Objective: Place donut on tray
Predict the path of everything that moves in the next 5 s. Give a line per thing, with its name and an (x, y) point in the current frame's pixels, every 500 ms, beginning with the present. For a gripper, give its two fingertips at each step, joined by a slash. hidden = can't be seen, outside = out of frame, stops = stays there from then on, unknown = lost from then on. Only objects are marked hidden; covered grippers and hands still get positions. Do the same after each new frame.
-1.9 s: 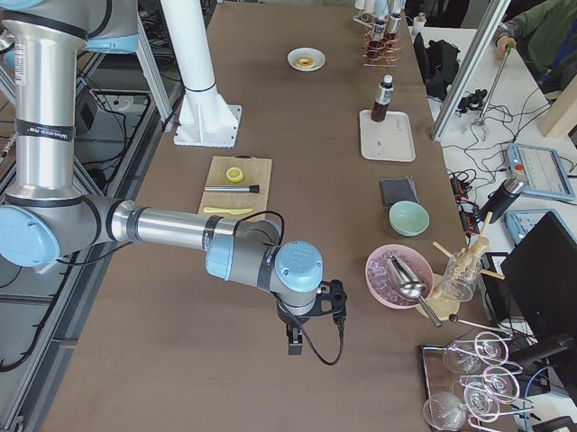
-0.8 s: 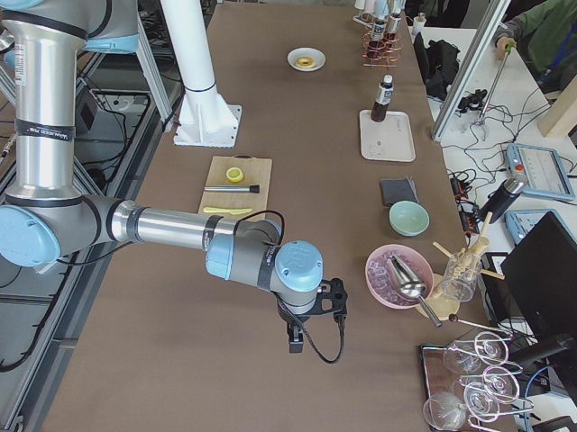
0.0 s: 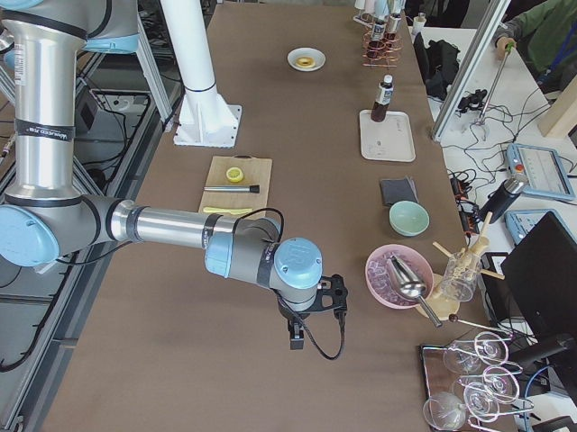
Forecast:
white plate: (307, 59) (307, 59) (307, 59) (307, 59) (307, 59) (308, 61) (312, 64) (316, 78) (316, 94) (312, 110) (311, 129)
glazed donut: (306, 61) (306, 61) (306, 61) (306, 61) (306, 61) (307, 63) (311, 67) (316, 80) (317, 97) (316, 114) (316, 134)
robot's left gripper: outside outside/(330, 1) (330, 19)/(326, 24) (322, 42)/(318, 46) (315, 51)/(311, 54) (312, 55)/(312, 55) (313, 54)/(313, 54) (318, 69)/(318, 69) (314, 89)/(314, 89) (305, 106)/(306, 106) (305, 117)/(305, 118)
robot's right gripper: (294, 303)/(296, 339) (295, 298)/(298, 334) (296, 284)/(301, 318) (300, 272)/(301, 306) (303, 271)/(303, 304) (303, 271)/(303, 304) (304, 270)/(304, 303) (306, 265)/(304, 297) (315, 242)/(310, 271) (321, 210)/(312, 235) (321, 170)/(309, 192)

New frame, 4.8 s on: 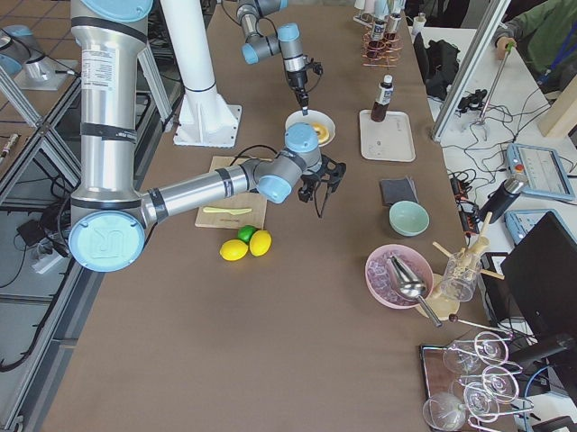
white plate: (310, 129) (311, 131) (313, 133) (314, 134) (313, 134) (313, 133) (313, 132) (313, 130) (314, 128) (332, 129) (359, 131)
glazed donut: (316, 133) (317, 135) (318, 137) (318, 138) (318, 137) (317, 137) (317, 135) (317, 132) (317, 129) (336, 130) (363, 133)
robot's left gripper: (305, 114)/(305, 114) (305, 121)/(305, 121) (305, 121)/(305, 121) (305, 121)/(306, 121) (305, 121)/(306, 121) (305, 121)/(306, 121) (305, 121)/(305, 121) (305, 119)/(305, 119) (306, 103)/(306, 105) (319, 66)/(318, 70) (328, 39)/(326, 43)
robot's right gripper: (322, 182)/(311, 205) (314, 149)/(301, 169) (305, 134)/(290, 150) (298, 129)/(283, 144) (294, 132)/(281, 145) (293, 138)/(285, 145) (291, 138)/(287, 142) (289, 137)/(288, 138) (289, 137)/(289, 137) (301, 140)/(300, 141) (337, 138)/(336, 139)

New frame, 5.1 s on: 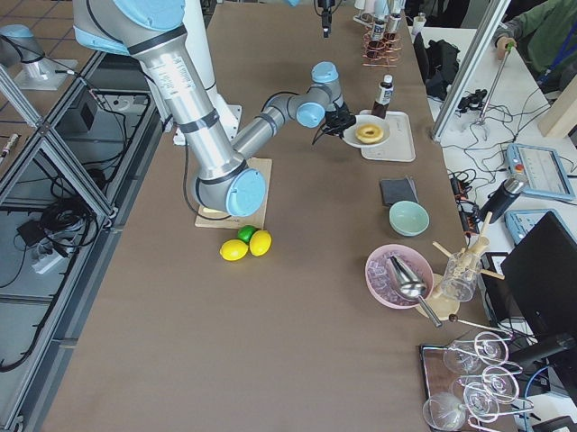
white plate: (365, 131) (393, 128) (395, 128) (393, 130) (391, 133) stops
glazed donut: (369, 133) (396, 130) (397, 130) (395, 132) (392, 136) stops
robot's left gripper: (329, 34)/(327, 38) (332, 21)/(329, 24) (333, 19)/(329, 22) (333, 19)/(329, 22) (333, 17)/(329, 21) (340, 6)/(333, 11) outside/(333, 2) outside outside outside outside
robot's right gripper: (345, 137)/(344, 137) (370, 132)/(369, 132) (371, 131)/(370, 131) (371, 127)/(361, 132) (374, 126)/(355, 137) (361, 156)/(344, 170) (347, 214)/(333, 234) (325, 264)/(319, 292) (308, 289)/(306, 321) (306, 295)/(303, 327) (307, 298)/(305, 331)

